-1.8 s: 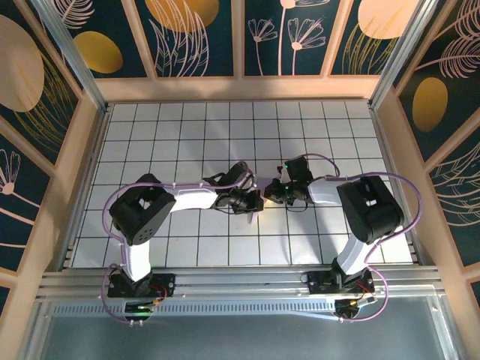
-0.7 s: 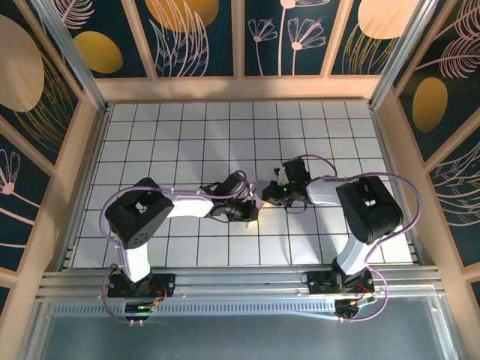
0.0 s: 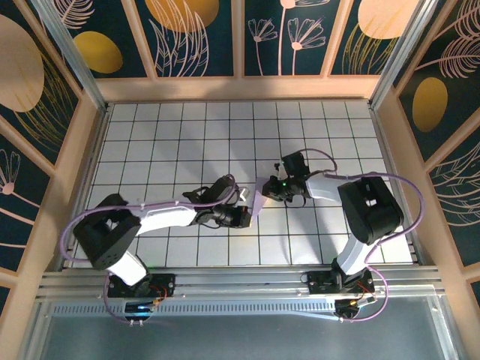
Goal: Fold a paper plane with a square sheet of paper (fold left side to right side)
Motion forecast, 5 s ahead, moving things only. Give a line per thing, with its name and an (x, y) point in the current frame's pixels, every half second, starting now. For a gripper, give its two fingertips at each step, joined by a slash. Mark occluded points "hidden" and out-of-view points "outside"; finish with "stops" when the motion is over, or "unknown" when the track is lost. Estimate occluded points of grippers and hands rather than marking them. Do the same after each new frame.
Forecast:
purple paper plane: (262, 196) (262, 196) (262, 196) (262, 196) (262, 196) (261, 195) (260, 193) (259, 184) (273, 168) (257, 176) (244, 193)
robot's left gripper: (249, 223)/(249, 223) (224, 187)/(230, 186) (209, 178)/(219, 176) (205, 180)/(216, 177) (204, 180)/(215, 178) (204, 180)/(215, 178) (202, 179)/(214, 176) (192, 177)/(203, 170) (191, 174)/(200, 166) (201, 177)/(209, 169) (207, 183)/(214, 175)
robot's right gripper: (263, 194)/(264, 195) (262, 175)/(274, 179) (255, 175)/(269, 180) (253, 183)/(266, 186) (255, 187)/(266, 189) (259, 194)/(266, 195) (262, 192)/(262, 192) (267, 177)/(267, 177) (281, 166)/(281, 166) (263, 173)/(263, 173) (249, 188)/(249, 188)

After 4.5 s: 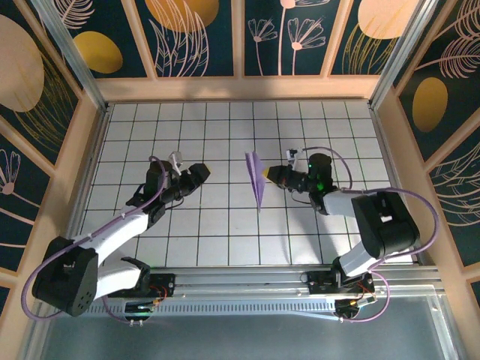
purple paper plane: (257, 176) (244, 193) (244, 195) stops
robot's left gripper: (200, 177)/(209, 169) (207, 182)/(214, 175) (218, 193)/(224, 186) (229, 192)/(235, 186) (233, 192)/(240, 185) (232, 191)/(240, 185) (225, 185)/(233, 179) (227, 195)/(234, 190) (230, 197)/(236, 192) (235, 193)/(236, 193) (236, 191)/(236, 191)
robot's right gripper: (263, 173)/(263, 173) (249, 188)/(249, 188) (250, 193)/(250, 193) (251, 195)/(251, 195) (249, 193)/(249, 193) (250, 194)/(251, 194) (252, 187)/(252, 187) (253, 191)/(253, 191) (253, 191)/(253, 191) (254, 192)/(254, 192) (260, 191)/(265, 193)

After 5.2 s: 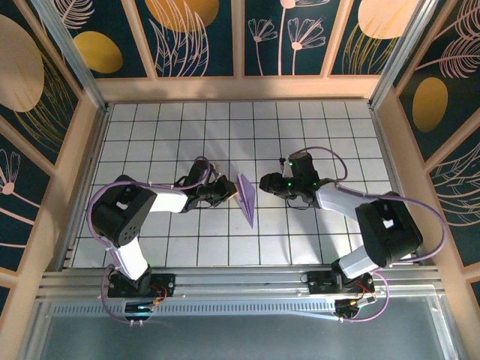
purple paper plane: (247, 197) (247, 197) (247, 197) (247, 197) (247, 197) (247, 196) (247, 196) (247, 197) (247, 195) (250, 172) (252, 149)
robot's left gripper: (237, 191)/(237, 191) (238, 190)/(238, 190) (238, 190)/(238, 190) (238, 190)/(238, 190) (238, 190)/(238, 190) (238, 190)/(238, 190) (238, 190)/(238, 190) (238, 190)/(238, 190) (232, 188)/(238, 184) (200, 169)/(214, 162) (170, 178)/(191, 169)
robot's right gripper: (260, 185)/(269, 189) (247, 204)/(258, 206) (245, 204)/(257, 206) (244, 205)/(256, 207) (240, 203)/(252, 204) (244, 204)/(254, 204) (249, 206)/(255, 206) (249, 210)/(253, 210) (249, 207)/(249, 207) (252, 172)/(252, 172) (256, 156)/(256, 156)

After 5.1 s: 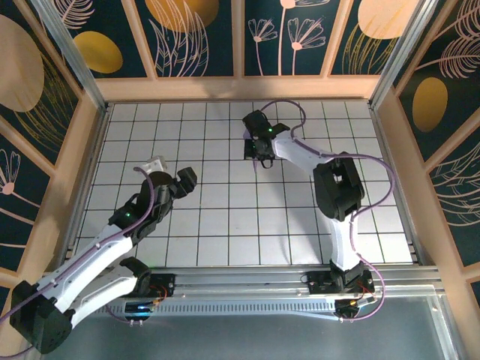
robot's left gripper: (168, 179)/(189, 171) (165, 187)/(187, 178) (166, 188)/(188, 179) (166, 188)/(188, 179) (166, 188)/(188, 179) (165, 189)/(187, 180) (166, 187)/(188, 178) (166, 187)/(188, 179) (167, 185)/(189, 177) (167, 184)/(190, 175) (161, 182)/(186, 171)
robot's right gripper: (255, 155)/(255, 155) (249, 154)/(249, 154) (249, 159)/(249, 159) (248, 160)/(250, 160) (246, 160)/(252, 160) (245, 160)/(253, 160) (246, 160)/(254, 160) (245, 160)/(254, 160) (243, 158)/(252, 159) (243, 155)/(254, 156) (248, 145)/(266, 145)

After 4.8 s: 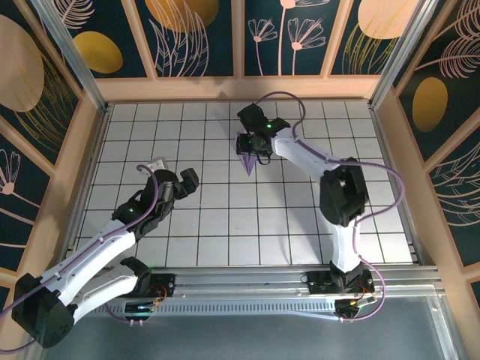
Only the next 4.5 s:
robot's left gripper: (165, 183)/(190, 173) (148, 177)/(171, 163) (143, 169)/(167, 156) (141, 169)/(166, 156) (141, 170)/(167, 157) (136, 168)/(162, 155) (120, 178)/(147, 168) (123, 175)/(150, 166) (127, 167)/(155, 162) (125, 170)/(152, 164)
robot's right gripper: (243, 149)/(257, 150) (272, 150)/(300, 151) (312, 156)/(339, 160) (330, 165)/(355, 172) (326, 163)/(351, 167) stops

